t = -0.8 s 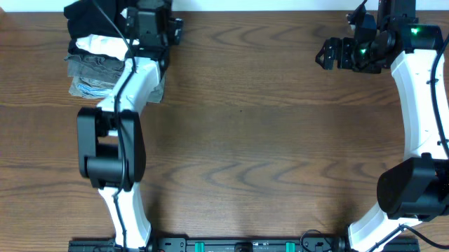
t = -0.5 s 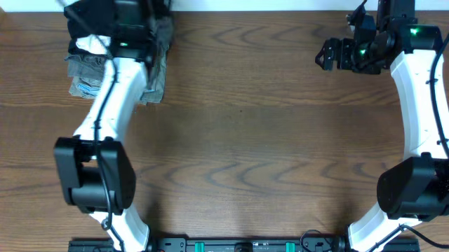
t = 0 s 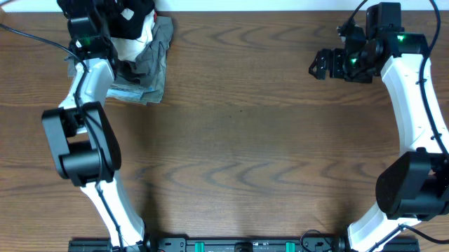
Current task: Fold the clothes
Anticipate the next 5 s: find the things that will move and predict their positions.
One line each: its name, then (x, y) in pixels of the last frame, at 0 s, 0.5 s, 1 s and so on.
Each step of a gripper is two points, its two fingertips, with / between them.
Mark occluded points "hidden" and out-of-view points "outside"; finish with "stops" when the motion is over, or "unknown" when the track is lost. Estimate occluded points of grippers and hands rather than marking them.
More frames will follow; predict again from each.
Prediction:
robot's left gripper: outside (91, 21)/(122, 16) (93, 27)/(124, 21) outside outside outside (54, 47)/(102, 41) (64, 73)/(110, 67) stops
robot's right gripper: (310, 71)/(341, 74) (309, 72)/(341, 76) (309, 68)/(341, 71) (319, 37)/(352, 36) outside outside (372, 39)/(426, 33) (385, 43)/(448, 35) (344, 108)/(389, 105) (330, 136)/(369, 134) (331, 140)/(370, 139)

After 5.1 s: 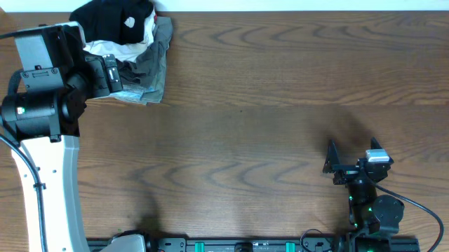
robot's left gripper: (64, 73)/(110, 67) (64, 73)/(110, 67) (64, 73)/(110, 67) (64, 78)/(110, 72) (57, 106)/(106, 95) (90, 128)/(129, 117) (107, 145)/(142, 137) (109, 144)/(145, 138) stops

